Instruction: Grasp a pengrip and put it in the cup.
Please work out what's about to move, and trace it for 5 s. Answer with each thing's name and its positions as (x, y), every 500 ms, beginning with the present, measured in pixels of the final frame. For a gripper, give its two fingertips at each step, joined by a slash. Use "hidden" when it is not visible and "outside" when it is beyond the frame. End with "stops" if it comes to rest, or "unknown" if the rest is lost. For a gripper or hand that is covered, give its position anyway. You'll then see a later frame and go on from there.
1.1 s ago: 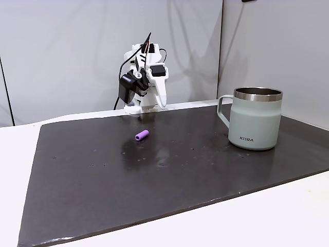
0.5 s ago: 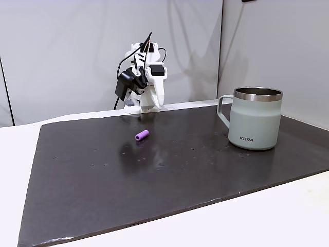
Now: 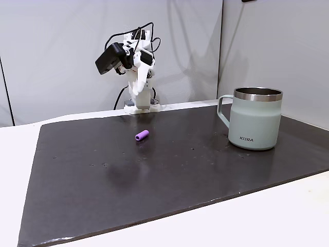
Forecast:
purple pen grip: (142, 135) (142, 135) (142, 135) (142, 135) (139, 135) (136, 135) (151, 115) (171, 90) (191, 65) (229, 65) (252, 64)
white robot gripper: (135, 96)/(137, 95) (129, 92)/(138, 90) (128, 104)/(148, 101) (127, 124)/(148, 124) (129, 130)/(144, 130) (131, 136)/(140, 136) (147, 117)/(155, 117) (166, 92)/(175, 92) (186, 67)/(194, 67) (225, 67)/(233, 65) (248, 66)/(257, 64)

